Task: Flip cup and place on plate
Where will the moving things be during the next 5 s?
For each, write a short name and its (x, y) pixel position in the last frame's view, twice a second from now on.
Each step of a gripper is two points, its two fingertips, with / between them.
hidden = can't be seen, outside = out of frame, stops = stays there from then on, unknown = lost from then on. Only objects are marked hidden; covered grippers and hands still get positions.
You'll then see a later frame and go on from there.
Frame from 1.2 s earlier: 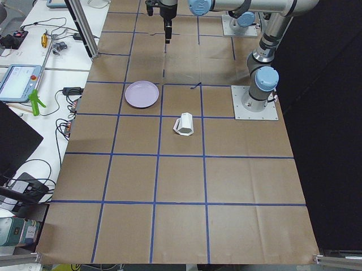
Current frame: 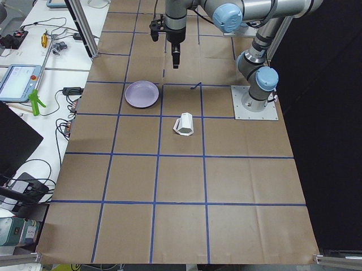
white faceted cup: (184, 124) (184, 124) (184, 124) (184, 124) (184, 124) (184, 124) (184, 124) (183, 122) hidden hidden (154, 85)
black robot gripper: (176, 68)/(176, 63) (184, 95)/(183, 90) (191, 123)/(191, 117) (193, 133)/(192, 129) (189, 127)/(188, 128) (185, 122)/(185, 127) (183, 117)/(183, 123) (184, 118)/(184, 121) (177, 108)/(177, 111) (169, 97)/(169, 100) (154, 87)/(155, 86)

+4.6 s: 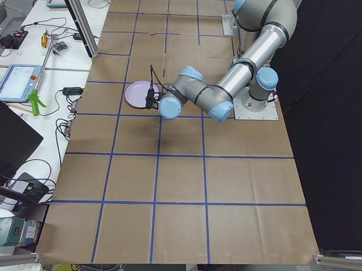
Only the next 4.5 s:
white faceted cup: hidden (154, 85) (150, 86) (146, 88) stops
black robot gripper: (168, 95)/(168, 98) (151, 85)/(153, 83) (148, 84)/(149, 82) (145, 83)/(145, 81) (143, 81)/(143, 80) (148, 72)/(147, 69) (152, 63)/(152, 59) (161, 51)/(161, 47) (168, 46)/(168, 42) (173, 48)/(173, 43)

